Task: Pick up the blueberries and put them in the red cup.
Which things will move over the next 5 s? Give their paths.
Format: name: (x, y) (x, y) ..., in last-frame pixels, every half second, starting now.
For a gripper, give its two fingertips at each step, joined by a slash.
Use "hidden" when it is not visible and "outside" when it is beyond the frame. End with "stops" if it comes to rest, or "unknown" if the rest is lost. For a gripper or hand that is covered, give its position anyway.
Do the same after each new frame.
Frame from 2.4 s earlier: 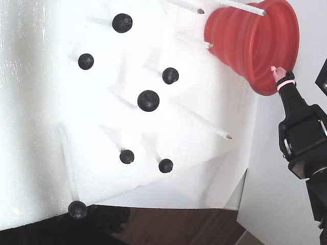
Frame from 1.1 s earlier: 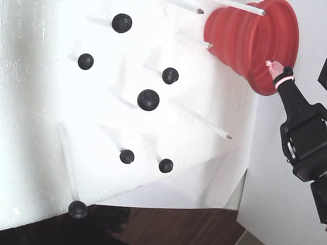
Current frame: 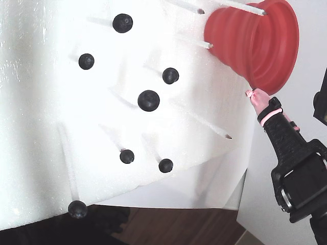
pink-tipped gripper: (254, 91)/(274, 106) (249, 108)/(269, 117) (230, 125)/(253, 129) (212, 127)/(235, 132) (190, 119)/(213, 125) (178, 102)/(203, 109) (168, 85)/(195, 93) (163, 71)/(190, 81) (155, 67)/(183, 77) (153, 65)/(180, 76) (156, 64)/(180, 76)

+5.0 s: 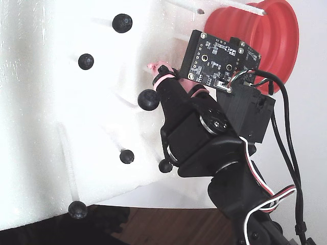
medium blueberry: (172, 76) (182, 75) (199, 83) (233, 95) (253, 103) hidden hidden hidden hidden hidden hidden
pink-tipped gripper: (156, 64)/(180, 76) (166, 63)/(191, 75) (183, 70)/(207, 77) (216, 82)/(238, 90) (241, 90)/(260, 99) (261, 89)/(275, 99) (265, 78)/(277, 88) (270, 66)/(279, 77) (271, 64)/(280, 75) (270, 67)/(281, 79) (270, 70)/(281, 83)

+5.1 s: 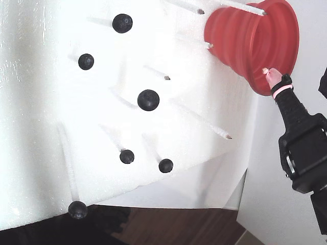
pink-tipped gripper: (270, 70)/(282, 84) (265, 83)/(283, 98) (258, 98)/(278, 110) (248, 112)/(269, 120) (229, 122)/(253, 127) (204, 128)/(231, 131) (179, 134)/(210, 134) (161, 125)/(193, 125) (144, 114)/(178, 114) (128, 103)/(163, 103) (129, 95)/(163, 97)

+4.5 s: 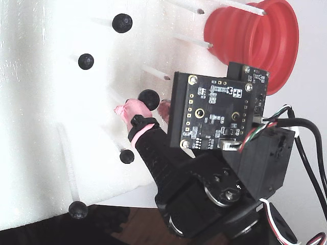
large blueberry: (148, 101) (151, 100) (154, 100) (172, 101) (189, 103) (216, 119) (238, 124) (263, 111) hidden hidden hidden
pink-tipped gripper: (128, 104)/(163, 104) (129, 96)/(163, 97) (130, 88)/(163, 90) (147, 90)/(178, 92) (163, 91)/(194, 93) (192, 107)/(218, 110) (219, 112)/(241, 117) (248, 97)/(267, 106) (263, 83)/(278, 94) (269, 71)/(281, 83) (272, 62)/(282, 73)

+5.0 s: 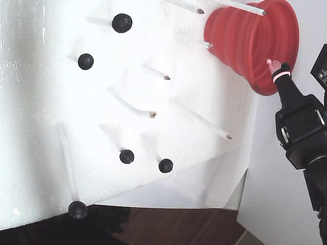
pink-tipped gripper: (272, 62)/(282, 73) (270, 59)/(281, 71) (281, 75)/(289, 87) (282, 90)/(293, 102) (276, 110)/(290, 122) (271, 131)/(286, 142) (266, 152)/(282, 163) (254, 177)/(271, 183) (229, 200)/(247, 203) (215, 206)/(234, 208) (200, 207)/(220, 209)

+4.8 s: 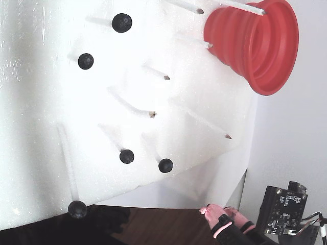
pink-tipped gripper: (208, 207)/(227, 209) (188, 208)/(208, 209) (178, 204)/(199, 206) (172, 193)/(194, 196) (167, 181)/(189, 186) (164, 171)/(186, 176) (158, 165)/(180, 170) (155, 162)/(177, 168) (152, 160)/(175, 166) (154, 158)/(175, 164) (158, 160)/(179, 165)

